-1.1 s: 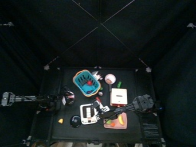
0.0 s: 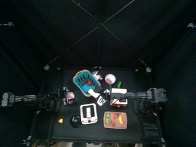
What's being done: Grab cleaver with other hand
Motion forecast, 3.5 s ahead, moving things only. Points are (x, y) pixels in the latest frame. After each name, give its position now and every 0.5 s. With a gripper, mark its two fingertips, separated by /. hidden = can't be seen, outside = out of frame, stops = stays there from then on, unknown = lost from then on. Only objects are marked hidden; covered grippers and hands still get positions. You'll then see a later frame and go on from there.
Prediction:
white toy cleaver: (95, 95) (95, 97) (94, 99) (94, 99) stops
left gripper: (73, 102)/(73, 95) (76, 102)/(76, 94) (79, 101)/(79, 94) (81, 101)/(81, 94) (84, 100)/(84, 95) (87, 100)/(87, 96) stops
right gripper: (99, 99)/(100, 98) (98, 101)/(99, 99) (98, 102)/(99, 100) (98, 102)/(99, 100) (97, 102)/(98, 100) (97, 102)/(98, 100) stops

